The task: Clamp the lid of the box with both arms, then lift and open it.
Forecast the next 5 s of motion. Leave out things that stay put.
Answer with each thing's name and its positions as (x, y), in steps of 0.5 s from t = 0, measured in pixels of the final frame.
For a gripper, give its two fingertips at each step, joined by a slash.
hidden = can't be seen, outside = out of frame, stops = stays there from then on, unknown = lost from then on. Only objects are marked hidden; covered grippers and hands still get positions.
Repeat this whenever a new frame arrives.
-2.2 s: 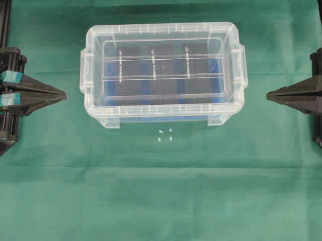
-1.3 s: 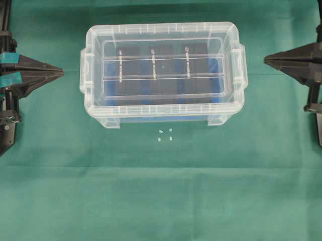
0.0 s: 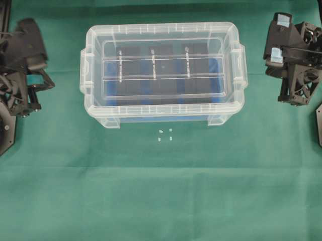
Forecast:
clear plastic lid: (164, 69) (164, 69) (164, 69) (165, 68) (167, 67) (164, 65) (161, 63) (161, 64) (162, 72) (162, 97) (163, 122)
robot's left gripper: (52, 84)/(52, 85) (55, 84)/(55, 85) (70, 81)/(70, 81) (87, 77)/(87, 77) (86, 76)/(86, 77) (83, 76)/(83, 77) (78, 75)/(78, 75) (77, 73)/(77, 73) (76, 80)/(76, 81) (75, 108)/(75, 109) (74, 133)/(74, 133)
robot's right gripper: (270, 71)/(270, 69) (274, 69)/(275, 67) (262, 67)/(263, 65) (247, 63)/(248, 61) (242, 60)/(242, 59) (240, 58)/(241, 56) (240, 55)/(240, 53) (243, 54)/(243, 52) (245, 63)/(245, 61) (246, 87)/(246, 86) (248, 110)/(248, 108)

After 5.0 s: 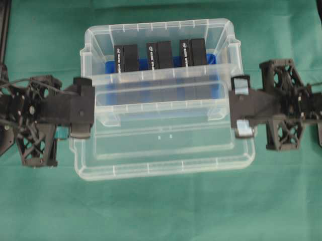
clear plastic lid: (163, 122) (162, 147) (162, 155) (162, 163) (162, 173) (162, 181) (160, 183) (160, 181) stops
robot's left gripper: (74, 132)/(74, 133) (74, 154)/(74, 154) (72, 163)/(72, 164) (71, 172)/(71, 172) (75, 182)/(74, 182) (80, 190)/(80, 191) (86, 190)/(86, 191) (86, 190)/(86, 190) (79, 182)/(79, 183) (74, 182)/(74, 182) (76, 192)/(76, 193)
robot's right gripper: (248, 109)/(248, 107) (248, 134)/(248, 132) (249, 141)/(249, 139) (249, 149)/(249, 148) (247, 161)/(247, 159) (241, 169)/(241, 168) (234, 177)/(234, 175) (233, 176)/(233, 175) (240, 174)/(240, 173) (247, 175)/(248, 173) (244, 176)/(244, 175)

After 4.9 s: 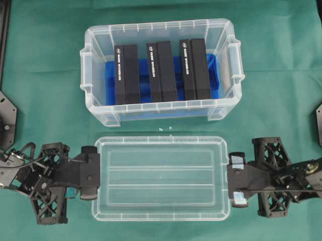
robot's left gripper: (77, 191)/(77, 192) (77, 196)/(77, 197) (84, 201)/(84, 201) (103, 199)/(103, 199) (108, 159)/(108, 160) (101, 119)/(101, 120) (85, 90)/(85, 91) (65, 70)/(65, 71) (55, 69)/(55, 70) (61, 78)/(61, 79) (66, 87)/(66, 88)
robot's right gripper: (244, 177)/(244, 175) (245, 182)/(245, 180) (235, 186)/(235, 184) (214, 184)/(214, 182) (206, 154)/(206, 152) (211, 113)/(212, 111) (232, 79)/(233, 77) (259, 57)/(259, 55) (265, 60)/(265, 58) (261, 71)/(261, 69) (258, 74)/(258, 72)

